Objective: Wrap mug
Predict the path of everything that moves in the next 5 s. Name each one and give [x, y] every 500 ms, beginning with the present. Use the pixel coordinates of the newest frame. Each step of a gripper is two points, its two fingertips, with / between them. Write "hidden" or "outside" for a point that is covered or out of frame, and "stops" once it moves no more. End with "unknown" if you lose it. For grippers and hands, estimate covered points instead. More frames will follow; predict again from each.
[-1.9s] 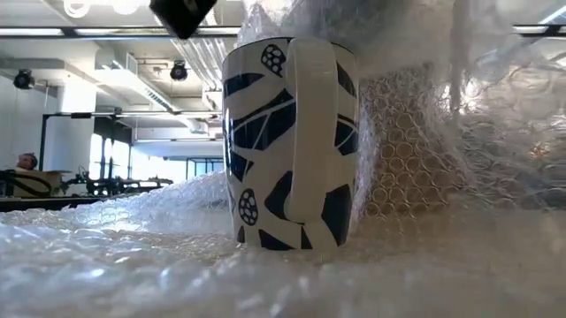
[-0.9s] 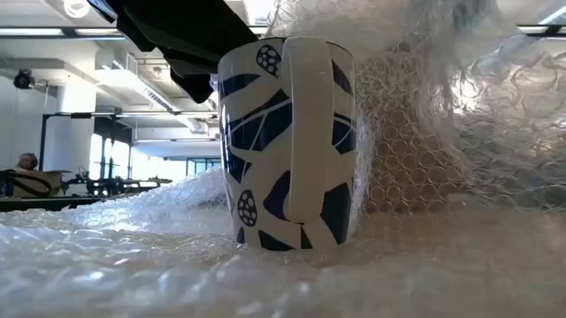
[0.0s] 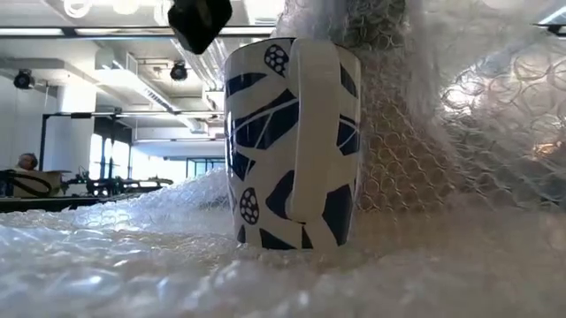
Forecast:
blue and white patterned mug: [293, 142] [294, 143] [294, 142] [294, 142] [298, 140] [300, 140] [302, 140] [309, 140] [305, 142] [307, 140] [311, 138]
clear bubble wrap sheet: [338, 194] [338, 194] [338, 194] [337, 193] [336, 194] [336, 194] [331, 200] [319, 214] [317, 216] stops
left gripper: [235, 0]/[197, 56] [280, 62]/[205, 105] [279, 62]/[206, 106] [278, 61]/[204, 106] [280, 28]/[202, 78] [280, 32]/[203, 77] [277, 48]/[204, 86] [275, 23]/[199, 65] [281, 49]/[212, 84] [262, 46]/[202, 80] [238, 33]/[185, 68]
right gripper: [360, 45]/[378, 47] [362, 43]/[380, 45] [359, 38]/[376, 32] [345, 45]/[367, 41] [347, 57]/[372, 56] [344, 43]/[364, 42] [337, 34]/[357, 34] [340, 45]/[373, 54] [336, 48]/[370, 56] [333, 48]/[367, 53] [331, 46]/[364, 49]

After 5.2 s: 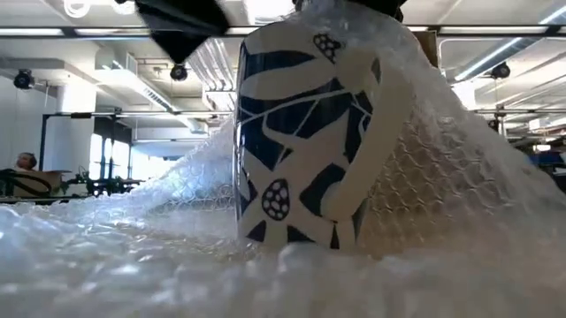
blue and white patterned mug: [312, 137] [305, 139] [295, 141] [281, 143] [279, 143] [282, 143] [289, 142] [295, 142] [295, 142] [299, 142] [303, 143]
clear bubble wrap sheet: [314, 213] [304, 216] [286, 218] [236, 206] [205, 181] [217, 163] [260, 151] [275, 145] [278, 146] [287, 148] [297, 149]
left gripper: [228, 28]/[179, 64] outside outside outside outside [233, 40]/[198, 56] [228, 44]/[206, 53] [242, 47]/[225, 54] [154, 84]/[155, 60] [156, 77]/[157, 60] [189, 57]/[182, 60]
right gripper: [330, 46]/[363, 48] [321, 52]/[355, 55] [309, 63]/[345, 65] [291, 78]/[330, 79] [288, 78]/[327, 79] [290, 77]/[328, 79] [293, 76]/[330, 78] [296, 76]/[331, 78] [296, 76]/[332, 78] [296, 71]/[329, 73] [296, 66]/[327, 66]

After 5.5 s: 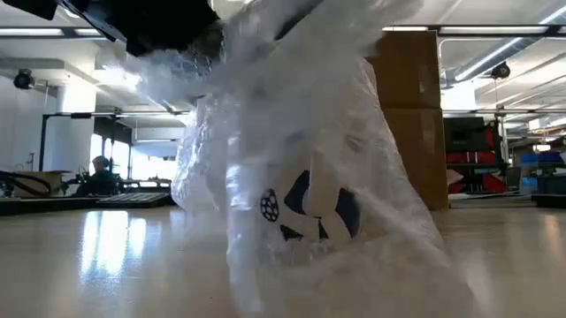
clear bubble wrap sheet: [308, 150] [311, 147] [314, 144] [311, 154] [297, 156] [278, 149] [292, 154] [315, 160] [303, 154] [281, 145] [294, 143]
left gripper: [221, 37]/[208, 59] [213, 40]/[192, 74] [209, 54]/[189, 82] [239, 63]/[198, 98] [247, 66]/[197, 97] [234, 70]/[186, 94] [250, 71]/[198, 111] [270, 55]/[215, 108] [262, 53]/[208, 100] [253, 45]/[201, 82] [258, 40]/[205, 79]
right gripper: [296, 60]/[324, 60] [295, 60]/[321, 59] [294, 60]/[318, 58] [295, 27]/[317, 25] [301, 31]/[328, 33] [310, 68]/[345, 75] [315, 66]/[351, 73] [317, 46]/[349, 53] [314, 36]/[343, 42] [325, 66]/[361, 74] [325, 68]/[361, 75]

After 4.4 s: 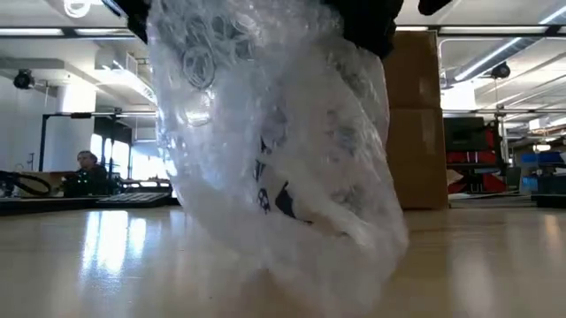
clear bubble wrap sheet: [279, 145] [291, 143] [305, 139] [314, 139] [314, 138] [311, 138] [308, 139] [304, 136] [306, 135] [310, 135] [318, 137]
left gripper: [252, 46]/[200, 83] [257, 41]/[204, 80] [266, 46]/[212, 97] [271, 51]/[216, 108] [287, 38]/[214, 97] [278, 43]/[205, 98] [261, 53]/[196, 102] [256, 57]/[198, 106] [256, 51]/[194, 101] [251, 40]/[177, 85] [226, 91]/[163, 113]
right gripper: [325, 66]/[361, 73] [325, 67]/[361, 74] [327, 70]/[361, 76] [321, 30]/[340, 42] [335, 63]/[361, 67] [337, 72]/[365, 74] [334, 71]/[362, 73] [324, 58]/[347, 64] [323, 61]/[348, 65] [330, 73]/[356, 76] [330, 69]/[356, 72]

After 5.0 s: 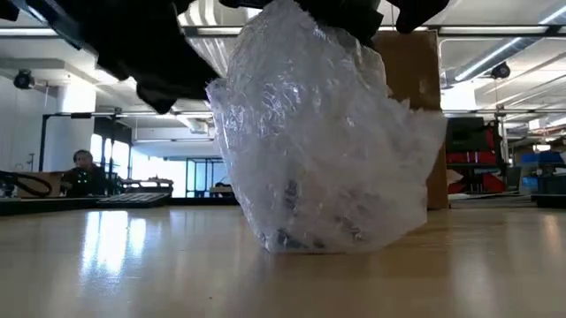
blue and white patterned mug: [311, 144] [312, 144] [313, 143] [314, 143] [317, 144] [320, 144] [320, 144] [320, 144] [321, 145] [322, 145] [329, 145]
clear bubble wrap sheet: [318, 137] [319, 136] [320, 135] [322, 135] [329, 137] [340, 138] [342, 137] [337, 136] [335, 134] [347, 130] [366, 125]
left gripper: [226, 91]/[163, 113] [234, 82]/[172, 112] [242, 72]/[181, 111] [250, 64]/[189, 110] [255, 60]/[190, 105] [257, 64]/[192, 102] [247, 89]/[187, 112] [248, 89]/[187, 112] stops
right gripper: [330, 69]/[356, 72] [328, 60]/[353, 64] [327, 52]/[349, 56] [327, 49]/[348, 53] [333, 66]/[358, 71] [334, 55]/[358, 59] [327, 25]/[346, 29] [330, 38]/[354, 43] [313, 72]/[358, 73] [292, 50]/[351, 46] [287, 47]/[351, 30]

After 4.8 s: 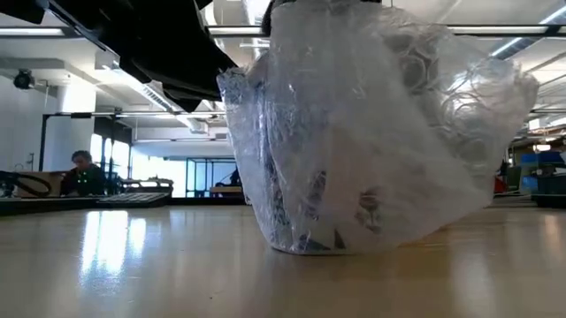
blue and white patterned mug: [323, 146] [339, 145] [338, 144] [337, 144] [336, 144] [334, 145] [333, 146] [320, 149] [305, 154] [287, 153] [278, 151]
clear bubble wrap sheet: [360, 125] [376, 125] [362, 129] [348, 134] [350, 138] [352, 142] [355, 147] [332, 150] [302, 152] [287, 150] [286, 148]
left gripper: [249, 87]/[190, 112] [257, 93]/[191, 112] [258, 93]/[191, 112] [258, 93]/[191, 112] [258, 92]/[191, 112] [258, 90]/[192, 112] [257, 89]/[192, 112] [232, 105]/[194, 117] [201, 126]/[197, 123] [229, 187]/[224, 161] [254, 192]/[241, 158]
right gripper: [284, 40]/[348, 26] [292, 57]/[356, 35] [301, 69]/[360, 55] [310, 81]/[365, 75] [315, 75]/[371, 74] [320, 67]/[377, 72] [326, 60]/[384, 71] [322, 84]/[361, 103] [315, 116]/[331, 144] [297, 138]/[292, 163] [293, 154]/[293, 182]

